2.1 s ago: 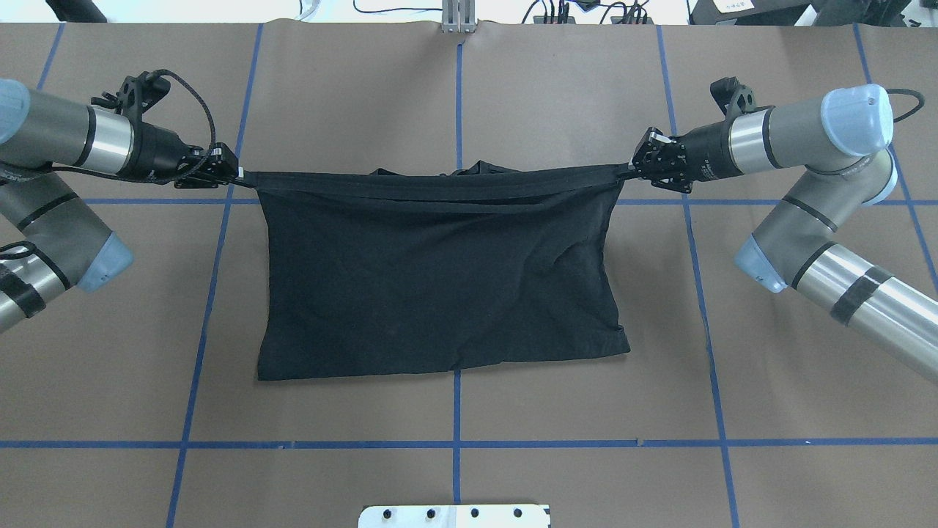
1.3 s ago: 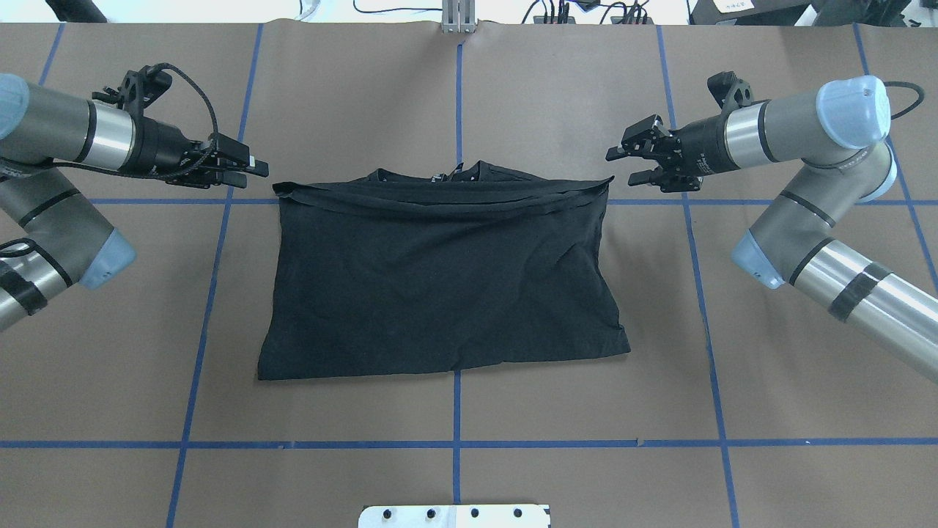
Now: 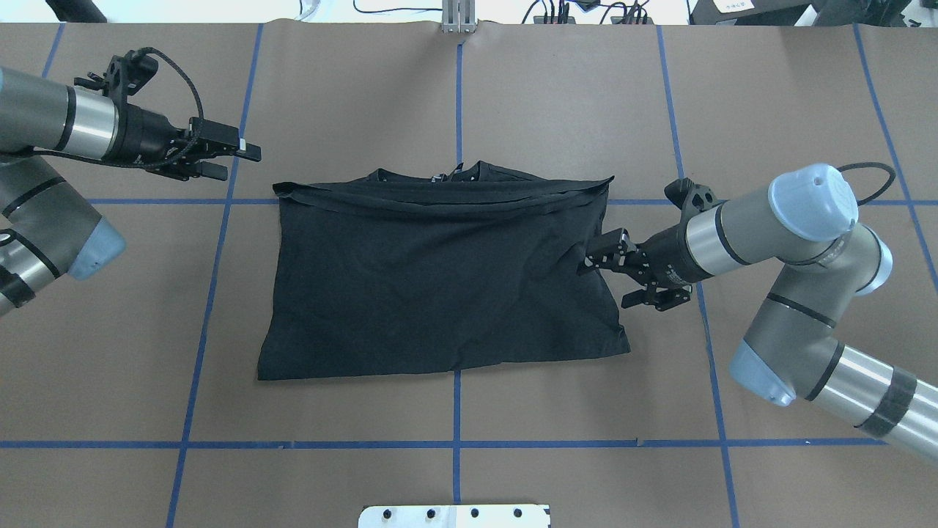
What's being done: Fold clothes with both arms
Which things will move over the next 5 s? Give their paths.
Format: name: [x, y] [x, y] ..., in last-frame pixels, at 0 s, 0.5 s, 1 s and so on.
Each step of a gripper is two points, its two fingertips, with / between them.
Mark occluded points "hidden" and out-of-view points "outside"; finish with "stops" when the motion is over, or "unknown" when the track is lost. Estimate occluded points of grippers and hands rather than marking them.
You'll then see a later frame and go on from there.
black T-shirt: [441, 273] [441, 273] [441, 273] [441, 273] [442, 283] [446, 317] [446, 361] stops
robot's left gripper: [230, 174]/[261, 157] [229, 172]/[260, 154] [229, 172]/[260, 154] [229, 171]/[260, 154] [228, 170]/[259, 153] [221, 164]/[252, 146] [219, 163]/[249, 145] [218, 166]/[248, 148] [212, 235]/[242, 216] [236, 284]/[269, 265] [240, 306]/[274, 287]
robot's right gripper: [579, 267]/[620, 297] [592, 310]/[634, 338] [592, 325]/[633, 350] [593, 330]/[621, 346] [607, 331]/[609, 332] [596, 397]/[599, 399] [522, 507]/[537, 516] [517, 422]/[567, 463] [551, 296]/[594, 342] [556, 267]/[596, 312] [557, 265]/[596, 310]

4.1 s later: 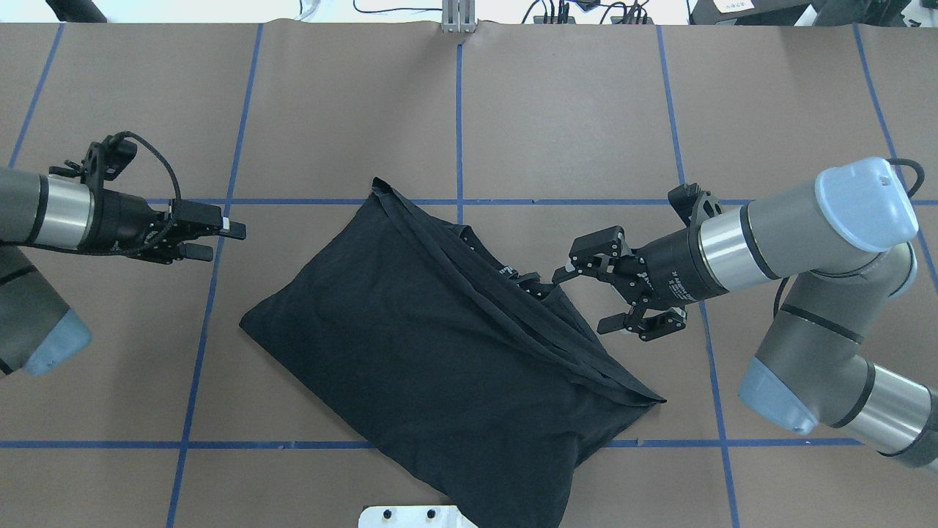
black T-shirt: [446, 361] [446, 361] [446, 361] [446, 361] [446, 361] [447, 361] [460, 354] [463, 321] [448, 274] [438, 256] [433, 248]
robot's left gripper: [217, 253]/[247, 234] [240, 290]/[273, 270] [240, 313]/[275, 294] [244, 324]/[279, 306] [261, 331]/[283, 321] [276, 327]/[278, 326] [292, 299]/[294, 298] [316, 208]/[319, 207] [345, 133]/[348, 131] [347, 95]/[351, 93] [317, 86]/[359, 70]
robot's right gripper: [555, 281]/[596, 327] [556, 265]/[596, 311] [558, 265]/[597, 310] [558, 264]/[597, 310] [560, 264]/[599, 309] [560, 264]/[599, 309] [560, 263]/[599, 308] [560, 262]/[599, 308] [561, 261]/[599, 307] [564, 257]/[603, 303] [573, 247]/[615, 281]

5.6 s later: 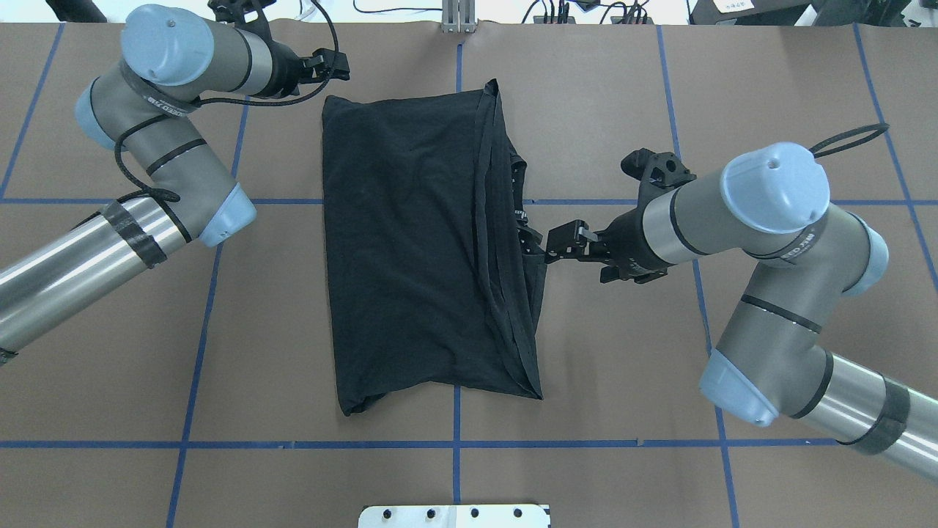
robot's left gripper: [300, 88]/[346, 75] [287, 100]/[333, 87] [284, 112]/[330, 99] [282, 115]/[326, 103] stops
robot's right gripper: [549, 258]/[599, 276] [518, 260]/[568, 267] [507, 262]/[556, 259] [493, 262]/[541, 256] [492, 267]/[538, 260] [496, 270]/[540, 263] [503, 271]/[546, 263] [517, 262]/[543, 258] [520, 260]/[536, 257] [522, 258]/[529, 257] [531, 255]/[531, 255]

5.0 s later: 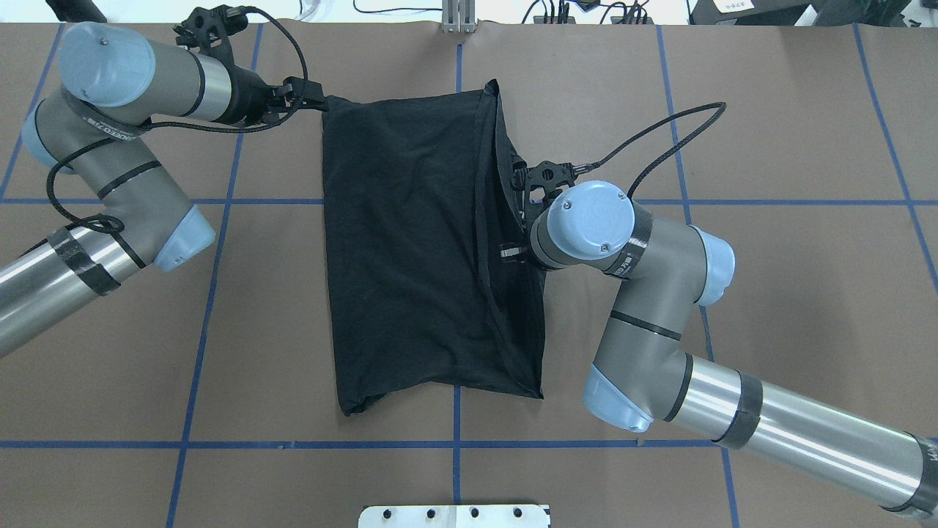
robot's right gripper: [530, 255]/[531, 255] [557, 254]/[557, 254] [556, 244]/[566, 243] [521, 230]/[565, 226] [491, 249]/[545, 241] [483, 281]/[535, 270] [496, 284]/[547, 272] [528, 262]/[579, 249] [540, 240]/[591, 228] [518, 224]/[571, 213] [486, 211]/[538, 201]

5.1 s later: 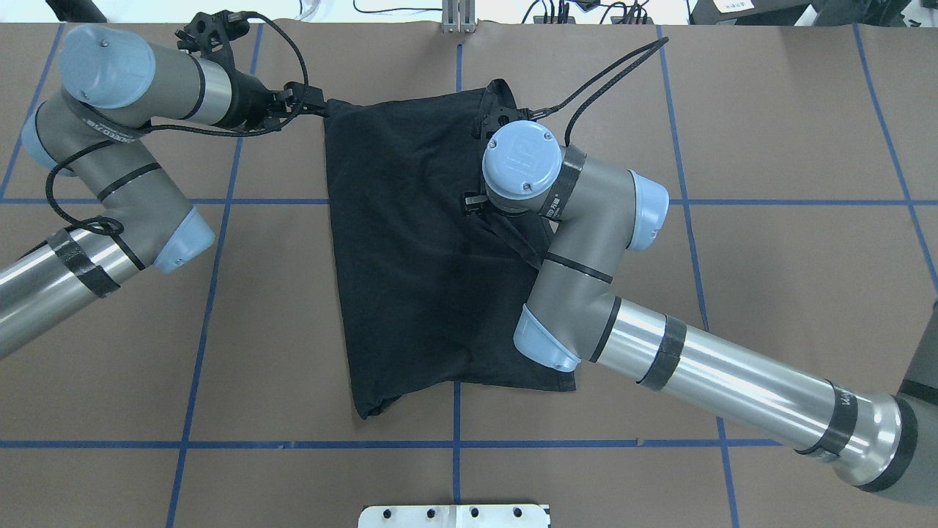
robot's right gripper: [483, 209]/[535, 200] [473, 203]/[523, 194] [473, 204]/[522, 194] [492, 207]/[540, 197] [522, 202]/[570, 191] [529, 187]/[578, 176] [510, 188]/[560, 178] [502, 214]/[549, 204] [521, 219]/[541, 214] [533, 217]/[533, 217] [548, 220]/[548, 220]

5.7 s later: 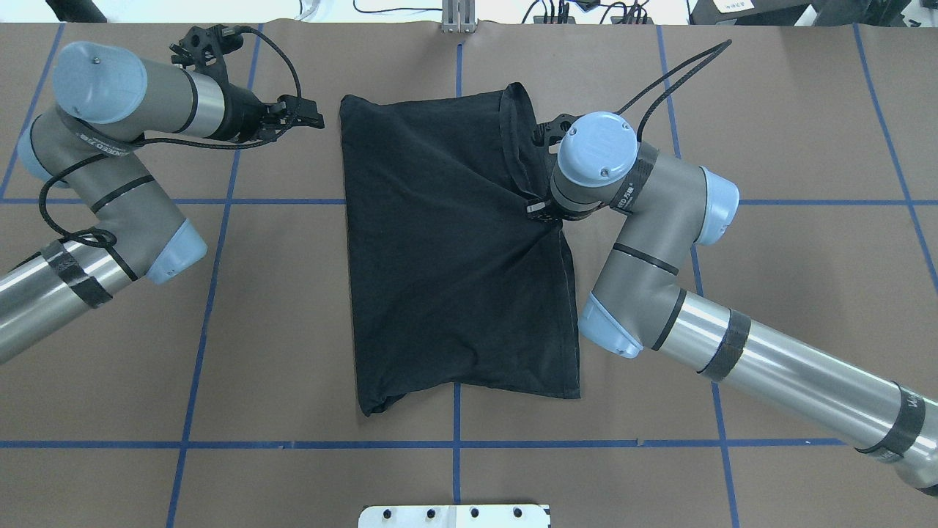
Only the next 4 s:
robot's right gripper: [558, 217]/[564, 216] [534, 214]/[580, 205] [532, 204]/[584, 194] [524, 176]/[576, 167] [508, 155]/[557, 147] [505, 156]/[553, 148] [500, 168]/[548, 160] [506, 174]/[553, 164] [522, 162]/[569, 152]

